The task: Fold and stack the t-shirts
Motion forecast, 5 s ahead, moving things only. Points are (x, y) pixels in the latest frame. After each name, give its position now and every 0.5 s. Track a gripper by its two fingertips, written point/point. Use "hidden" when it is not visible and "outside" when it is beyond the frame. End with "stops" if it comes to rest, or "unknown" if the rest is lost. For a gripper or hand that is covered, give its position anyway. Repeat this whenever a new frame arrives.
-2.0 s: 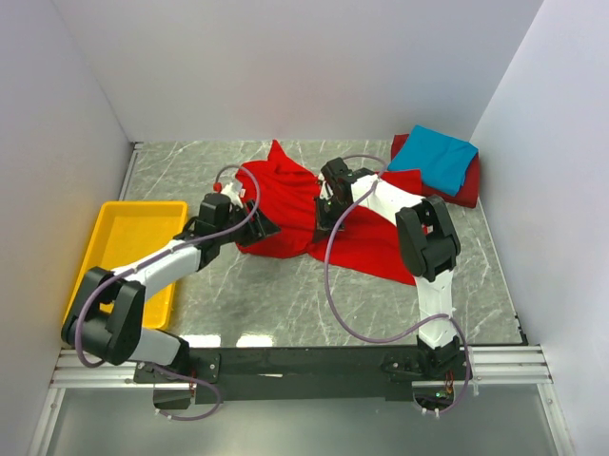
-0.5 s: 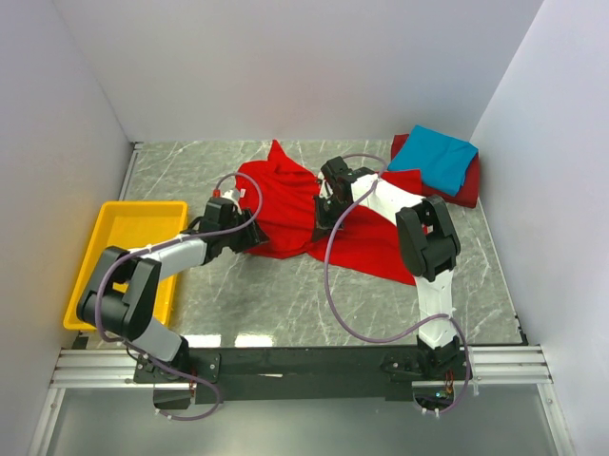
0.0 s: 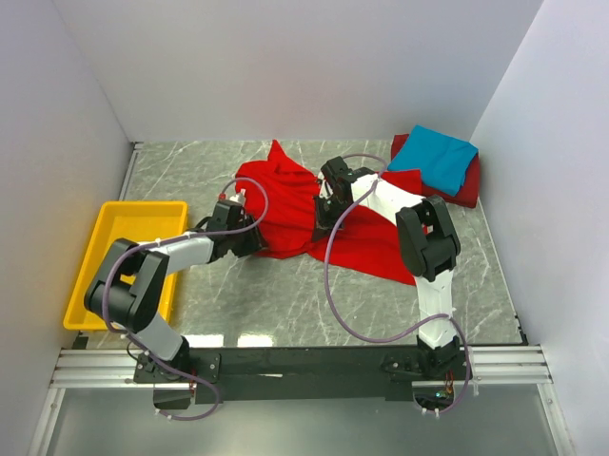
robot's left gripper: (259, 249)/(268, 246) (263, 247)/(267, 245) (259, 241)/(259, 241) (254, 231)/(254, 231) (254, 232)/(254, 232) (252, 232)/(252, 232) (252, 235)/(252, 235) (251, 235)/(251, 235) (251, 234)/(251, 234) (250, 234)/(250, 234) (243, 236)/(243, 236)
robot's right gripper: (313, 240)/(313, 240) (313, 241)/(313, 241) (314, 240)/(314, 240) (344, 237)/(355, 239) (417, 268)/(427, 275) (433, 280)/(438, 284) (430, 282)/(434, 286) (428, 282)/(433, 287) (426, 282)/(432, 287) (429, 284)/(429, 284) (422, 280)/(422, 280)

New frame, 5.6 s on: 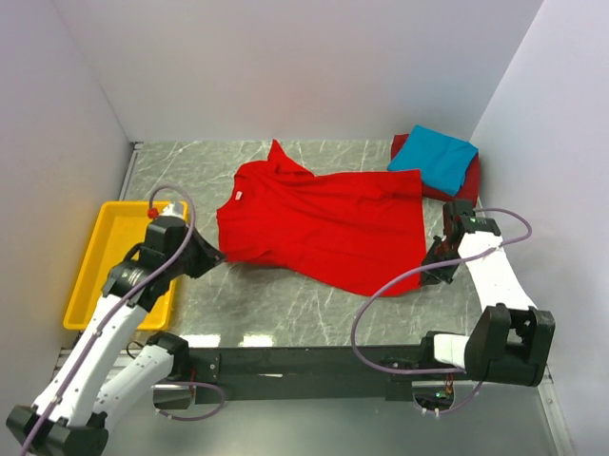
red t-shirt: (327, 222) (326, 222) (324, 221) (322, 217) (322, 214) (322, 214) (322, 214) (321, 218) (321, 224) (320, 229) (320, 243)
robot's left gripper: (225, 256)/(225, 256) (217, 271)/(217, 271) (230, 240)/(230, 240) (238, 201)/(238, 201) (243, 178)/(243, 178) (247, 176)/(247, 176) (228, 178)/(252, 168) (240, 213)/(263, 202) (241, 236)/(263, 224) (236, 251)/(258, 238) (227, 276)/(251, 261)
robot's right gripper: (421, 284)/(421, 284) (424, 289)/(424, 289) (420, 284)/(420, 284) (422, 252)/(422, 252) (423, 242)/(423, 242) (422, 240)/(422, 240) (419, 219)/(430, 227) (377, 214)/(389, 220) (369, 240)/(380, 246) (370, 254)/(382, 260) (373, 281)/(385, 287)

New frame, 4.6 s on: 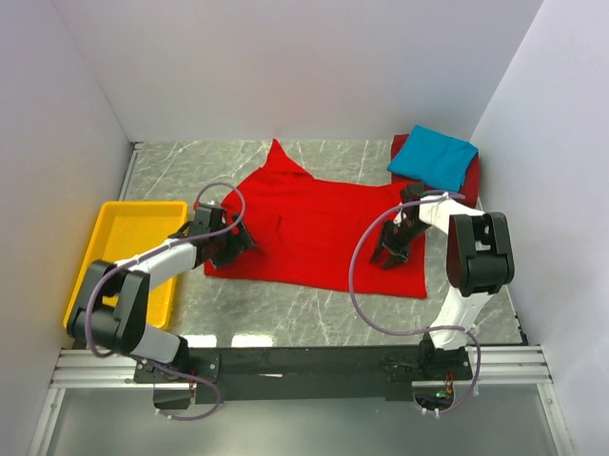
red t-shirt: (320, 231) (321, 248) stops
robot's left gripper: (234, 259)/(256, 245) (223, 276)/(248, 261) (256, 214)/(281, 207) (273, 229)/(292, 226) (277, 232)/(288, 230) (279, 230)/(284, 230) (281, 230)/(281, 230) (283, 222)/(283, 222) (292, 219)/(292, 219) (299, 226)/(299, 226) (288, 220)/(312, 221)
robot's right gripper: (371, 263)/(383, 269) (374, 284)/(387, 291) (375, 251)/(387, 257) (373, 240)/(385, 246) stops

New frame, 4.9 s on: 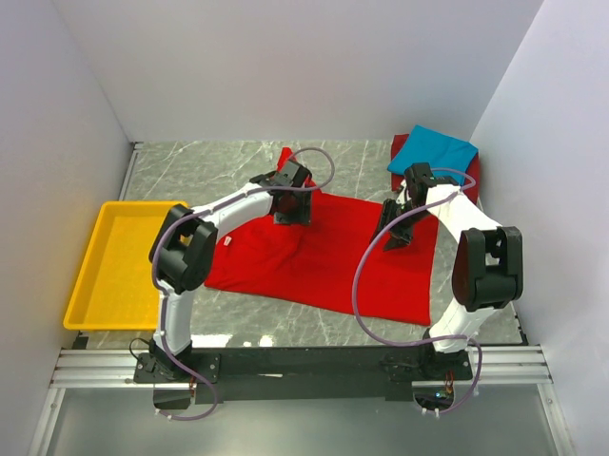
red t-shirt: (321, 249) (321, 249) (321, 249) (319, 255) (318, 266) (317, 274) stops
robot's left gripper: (291, 224)/(308, 225) (271, 217)/(297, 214) (258, 223)/(282, 216) (250, 238)/(274, 230) (253, 257)/(278, 249) (243, 267)/(270, 258) (252, 223)/(281, 215) (249, 196)/(274, 185) (250, 187)/(274, 175) (250, 185)/(272, 173) (252, 191)/(274, 179)
robot's right gripper: (371, 243)/(383, 249) (371, 229)/(383, 234) (369, 234)/(381, 239) (366, 241)/(377, 247) (365, 248)/(376, 254) (366, 254)/(377, 260) (370, 221)/(381, 226) (412, 203)/(423, 209) (427, 203)/(436, 208) (422, 213)/(431, 217) (421, 218)/(428, 222)

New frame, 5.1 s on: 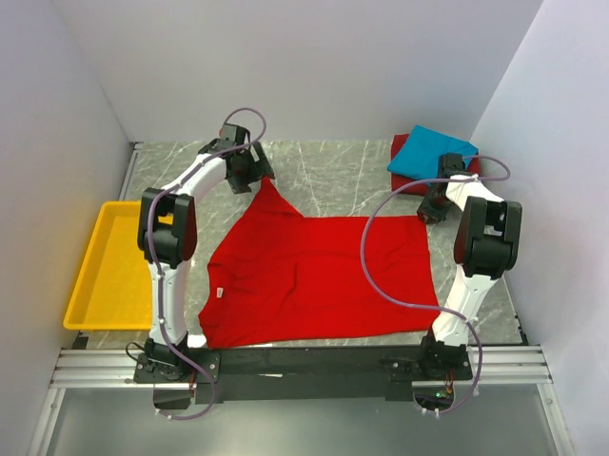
red t-shirt: (317, 274) (317, 274) (317, 274) (317, 274) (317, 273) (316, 272) (316, 271) (315, 264) (312, 250) (312, 254) (312, 258)
robot's left gripper: (252, 190)/(274, 178) (255, 187)/(276, 175) (255, 188)/(276, 176) (254, 188)/(276, 176) (258, 177)/(277, 167) (261, 181)/(272, 175) (266, 177)/(266, 177) (261, 160)/(261, 160) (253, 151)/(253, 151) (248, 169)/(248, 169) (241, 192)/(241, 192)
robot's right gripper: (421, 219)/(427, 222) (422, 219)/(427, 222) (419, 216)/(425, 220) (417, 216)/(421, 218) (418, 217)/(418, 217) (417, 218)/(417, 218) (417, 218)/(417, 218) (417, 208)/(417, 208) (416, 193)/(416, 193) (415, 206)/(415, 206) (417, 214)/(417, 214)

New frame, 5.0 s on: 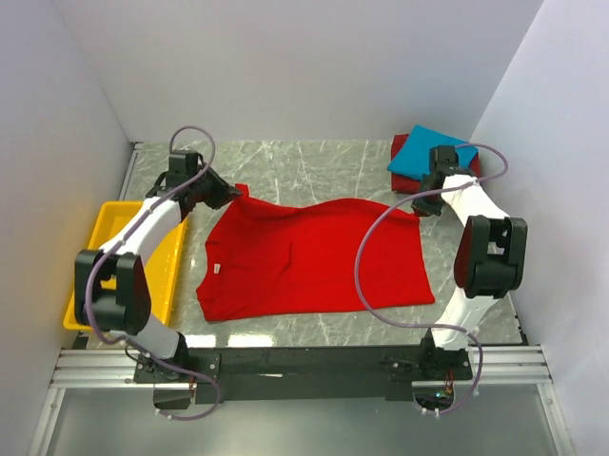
robot's left gripper: (241, 193)/(241, 193) (235, 209)/(235, 209) (231, 220)/(231, 220) (229, 238)/(229, 238) (233, 245)/(233, 245) (235, 238)/(235, 238) (234, 216)/(234, 216) (231, 231)/(239, 222) (241, 250)/(248, 244) (241, 252)/(248, 248) (248, 248)/(248, 248)
robot's right gripper: (418, 215)/(418, 215) (421, 223)/(421, 223) (423, 232)/(423, 232) (422, 243)/(425, 244) (404, 223)/(416, 227) (356, 233)/(366, 234) (350, 233)/(360, 234) (346, 234)/(355, 235) stops

